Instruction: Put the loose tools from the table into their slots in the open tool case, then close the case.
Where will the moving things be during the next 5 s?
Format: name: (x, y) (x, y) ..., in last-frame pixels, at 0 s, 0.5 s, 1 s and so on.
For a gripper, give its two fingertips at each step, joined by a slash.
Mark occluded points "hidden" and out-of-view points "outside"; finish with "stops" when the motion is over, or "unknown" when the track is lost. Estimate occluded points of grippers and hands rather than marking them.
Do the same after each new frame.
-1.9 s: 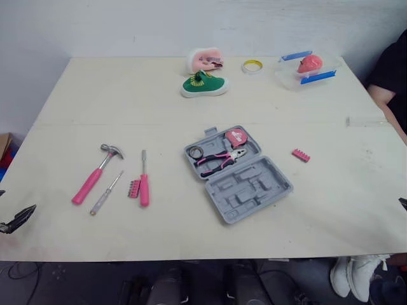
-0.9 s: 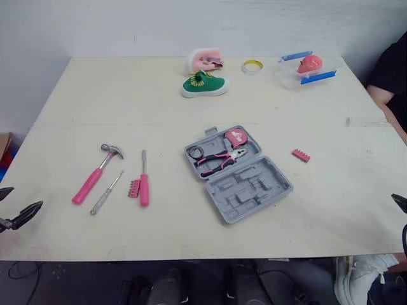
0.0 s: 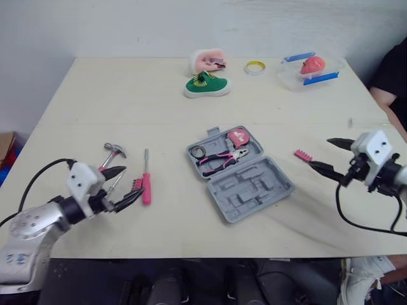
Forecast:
grey tool case: (240, 174) (241, 173) (239, 174) (238, 179) (237, 185) (239, 186) (238, 186) (235, 186) (238, 186) (240, 187) (243, 187)
clear tester screwdriver: (109, 193) (109, 191) (110, 190) (111, 190) (112, 189) (113, 189) (111, 190) (107, 192) (112, 190) (114, 189) (119, 187)
pink-handled hammer: (100, 173) (101, 171) (102, 170) (102, 170) (103, 169) (104, 168) (102, 170) (99, 172) (103, 170) (105, 168) (110, 166)
pink bit holder: (137, 187) (137, 186) (138, 186) (138, 185) (139, 185) (140, 185) (139, 186) (135, 187) (139, 186) (141, 184) (146, 183)
pink-handled screwdriver: (146, 179) (147, 178) (148, 177) (148, 177) (149, 177) (150, 176) (149, 177) (145, 179) (149, 177) (151, 177) (155, 176)
left gripper: (126, 168)/(145, 188) (191, 184)/(193, 186) (202, 181)/(203, 184) (205, 179)/(206, 182) (203, 177)/(203, 179) (152, 184)/(160, 187) (44, 186)/(69, 194) (5, 186)/(37, 198) (74, 181)/(101, 195) (100, 187)/(125, 198) (112, 183)/(125, 188)
right gripper: (308, 163)/(327, 140) (285, 154)/(286, 152) (269, 155)/(271, 153) (265, 165)/(266, 163) (268, 180)/(268, 179) (300, 188)/(305, 181) (361, 198)/(378, 181) (370, 196)/(397, 174) (293, 180)/(311, 152) (268, 194)/(282, 159) (267, 199)/(281, 163)

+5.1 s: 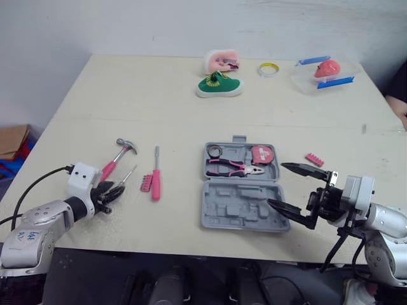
clear tester screwdriver: (120, 186) (130, 177) (207, 173) (216, 178) (224, 182) (233, 187) stops
left gripper: (114, 182)/(125, 186) (130, 176)/(135, 179) (207, 168)/(210, 177) (216, 174)/(218, 182) (224, 180)/(226, 186) (233, 186)/(235, 190) (243, 179)/(244, 187) (254, 172)/(254, 183) (252, 174)/(252, 184) (242, 183)/(242, 187) (239, 187)/(239, 190)
right gripper: (266, 200)/(280, 164) (277, 203)/(291, 167) (293, 205)/(311, 172) (294, 207)/(312, 174) (294, 208)/(313, 176) (294, 209)/(314, 177) (294, 211)/(315, 179) (294, 212)/(315, 182) (293, 213)/(314, 182) (291, 212)/(313, 182) (291, 215)/(312, 185)

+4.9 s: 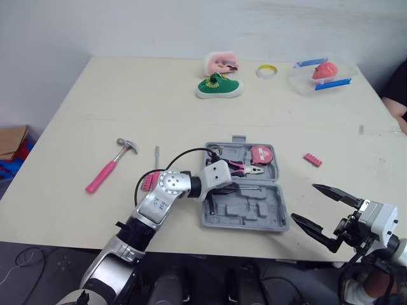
grey tool case: (244, 187) (242, 191) (242, 189) (239, 189) (235, 188) (234, 188) (234, 187) (234, 187) (236, 187) stops
clear tester screwdriver: (234, 187) (233, 191) (233, 190) (230, 191) (226, 191) (225, 190) (225, 189) (225, 189) (227, 189) stops
pink-handled hammer: (111, 165) (114, 170) (110, 170) (105, 172) (100, 174) (99, 173) (98, 173) (98, 171) (118, 161) (176, 166) (222, 190)
pink bit holder: (147, 183) (149, 186) (146, 186) (142, 187) (137, 189) (136, 189) (135, 188) (136, 188) (137, 186) (137, 187) hidden
pink-handled screwdriver: (156, 175) (158, 180) (155, 178) (151, 179) (146, 181) (146, 180) (145, 180) (146, 179) (147, 178) stops
left gripper: (239, 186)/(239, 188) (237, 193)/(237, 196) (213, 152)/(215, 174) (78, 144)/(100, 167) (0, 190)/(18, 204) (39, 180)/(59, 192) (78, 170)/(100, 180) (91, 171)/(101, 177) (115, 161)/(121, 167) (172, 163)/(176, 173) (216, 186)/(219, 195)
right gripper: (291, 215)/(312, 185) (291, 215)/(312, 185) (325, 220)/(346, 189) (367, 223)/(392, 196) (387, 233)/(406, 207) (338, 219)/(356, 188) (289, 206)/(305, 170) (283, 208)/(297, 172) (287, 202)/(303, 165) (299, 204)/(314, 169) (302, 207)/(319, 174)

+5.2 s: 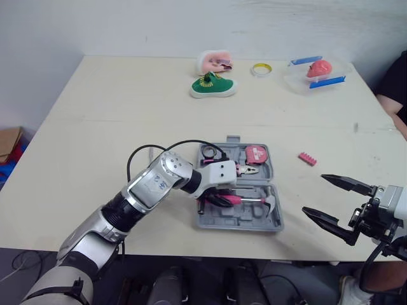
left gripper: (231, 197)/(233, 205) (233, 194)/(235, 203) (243, 190)/(243, 207) (247, 186)/(247, 192) (245, 195)/(245, 198) (245, 199)/(245, 202) (247, 204)/(246, 207) (237, 195)/(239, 201) (155, 143)/(167, 161) (46, 174)/(74, 190) (28, 193)/(60, 204)
right gripper: (302, 208)/(321, 175) (301, 217)/(319, 184) (309, 228)/(327, 196) (313, 234)/(332, 203) (315, 235)/(334, 204) (315, 233)/(335, 203) (313, 231)/(334, 202) (320, 228)/(341, 198) (358, 226)/(382, 197) (384, 227)/(406, 202) (366, 222)/(382, 196)

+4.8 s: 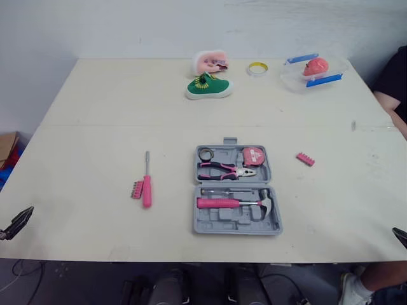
grey tool case: (236, 189) (234, 189) (237, 189) (240, 189) (243, 190) (246, 190) (244, 190) stops
clear tester screwdriver: (226, 191) (225, 191) (228, 191) (231, 191) (234, 191) (237, 191) (234, 191) stops
pink-handled hammer: (235, 203) (234, 202) (236, 202) (239, 202) (242, 202) (245, 203) (243, 202) stops
pink bit holder: (137, 190) (136, 189) (139, 187) (143, 185) (147, 183) (149, 181) (145, 163) (187, 193) (209, 205) (207, 209) (210, 209)
pink-handled screwdriver: (147, 181) (146, 181) (149, 179) (154, 178) (159, 176) (162, 176) (159, 176) (152, 177) stops
left gripper: (0, 197)/(34, 207) (71, 186)/(99, 200) (98, 183)/(125, 196) (113, 182)/(140, 193) (129, 181)/(155, 189) (143, 180)/(155, 184) (140, 161)/(148, 168) (185, 187)/(187, 200) (209, 199)/(209, 211) (206, 204)/(207, 215) (210, 204)/(212, 216)
right gripper: (392, 229)/(406, 205) (326, 212)/(344, 182) (308, 208)/(327, 176) (303, 206)/(322, 174) (299, 205)/(317, 173) (297, 208)/(315, 175) (298, 214)/(316, 181) (296, 218)/(312, 184) (284, 215)/(299, 179) (279, 210)/(295, 175) (280, 213)/(296, 179)

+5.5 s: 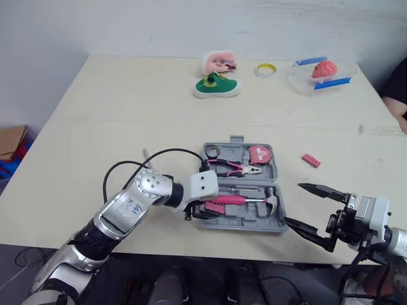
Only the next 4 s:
grey tool case: (242, 187) (242, 187) (241, 187) (241, 189) (241, 191) (238, 190) (238, 190) (235, 189) (231, 187)
clear tester screwdriver: (233, 189) (233, 189) (232, 189) (232, 190) (232, 193) (228, 192) (229, 191) (226, 191) (222, 189)
pink-handled hammer: (242, 200) (242, 200) (241, 200) (240, 201) (240, 203) (237, 202) (238, 202) (234, 202) (231, 200)
pink bit holder: (215, 207) (215, 207) (214, 207) (214, 209) (214, 213) (211, 212) (211, 213) (208, 213) (205, 212)
pink-handled screwdriver: (155, 175) (155, 175) (153, 175) (154, 176) (157, 180) hidden (151, 180) (146, 181) (143, 181)
left gripper: (216, 202)/(219, 216) (211, 179)/(209, 196) (215, 196)/(214, 200) (213, 202)/(213, 205) (216, 211)/(215, 214) (198, 186)/(199, 198) (107, 178)/(123, 193) (81, 162)/(104, 182) (139, 148)/(154, 176)
right gripper: (282, 218)/(298, 184) (289, 229)/(301, 195) (293, 234)/(306, 201) (295, 236)/(309, 202) (295, 233)/(310, 200) (308, 230)/(325, 198) (367, 236)/(381, 209) (361, 209)/(383, 188) (316, 181)/(337, 163)

